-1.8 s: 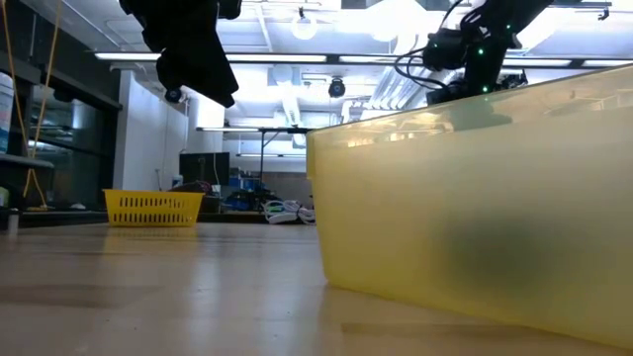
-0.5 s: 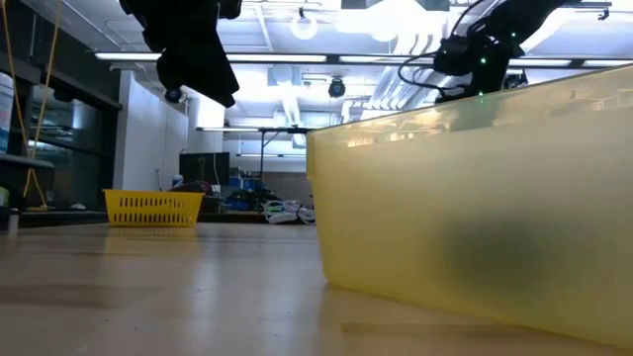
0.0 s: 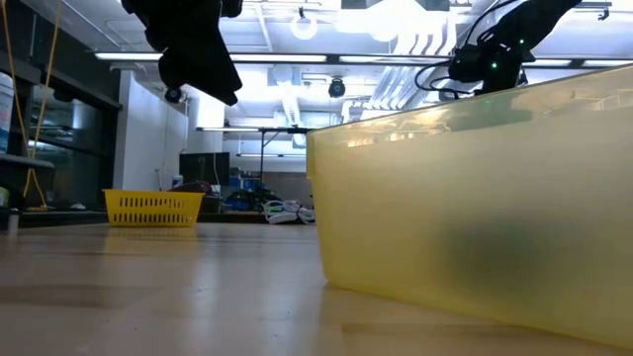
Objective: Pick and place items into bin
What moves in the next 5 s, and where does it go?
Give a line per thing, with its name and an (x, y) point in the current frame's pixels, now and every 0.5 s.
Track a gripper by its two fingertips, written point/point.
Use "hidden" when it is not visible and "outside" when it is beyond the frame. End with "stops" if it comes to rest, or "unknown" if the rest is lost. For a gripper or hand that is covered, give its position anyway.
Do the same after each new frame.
robot's left gripper: (236, 102)/(240, 90) (247, 95)/(250, 84) (248, 94)/(250, 84) (256, 88)/(262, 77) (256, 89)/(263, 78) (256, 89)/(263, 78) (256, 89)/(263, 78) (256, 89)/(263, 78) (257, 89)/(263, 79) (283, 83)/(290, 72) (302, 61)/(308, 48)
robot's right gripper: (480, 156)/(480, 156) (468, 172)/(468, 172) (448, 180)/(448, 180) (435, 184)/(435, 184) (451, 177)/(451, 177) (485, 178)/(485, 178) (484, 190)/(484, 190) (477, 197)/(477, 197) (464, 159)/(464, 159) (433, 93)/(433, 93) (436, 34)/(436, 34)

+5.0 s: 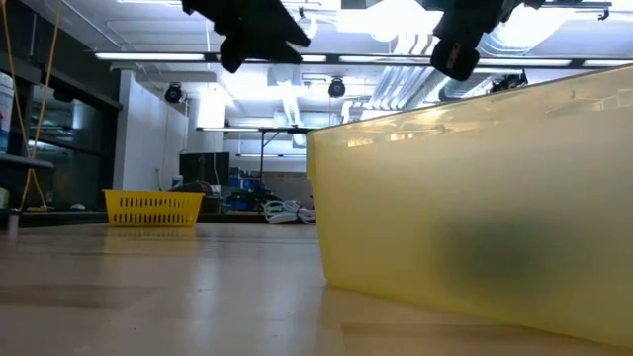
robot's left gripper: (302, 61)/(308, 48) (297, 32)/(297, 32) (222, 21)/(221, 20) (182, 33)/(182, 32) (172, 51)/(172, 51) (164, 73)/(164, 73) (162, 76)/(162, 76) stops
robot's right gripper: (436, 34)/(436, 34) (429, 57)/(429, 57) (426, 65)/(426, 65) (424, 85)/(424, 85) (425, 86)/(425, 86) (423, 83)/(423, 83) (424, 79)/(424, 79) (437, 101)/(437, 101) (467, 74)/(467, 74) (492, 71)/(492, 71) (503, 46)/(503, 46)

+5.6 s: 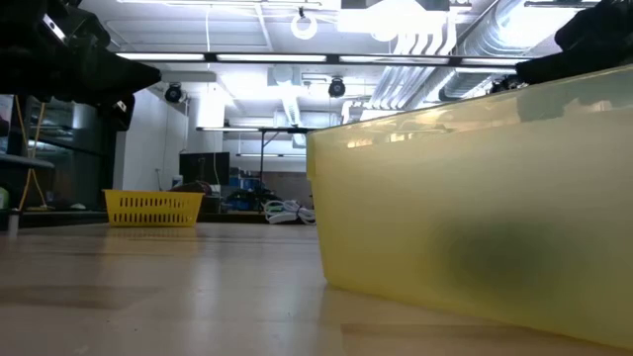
robot's right gripper: (517, 68)/(517, 68) (508, 83)/(508, 83) (509, 87)/(509, 87) stops

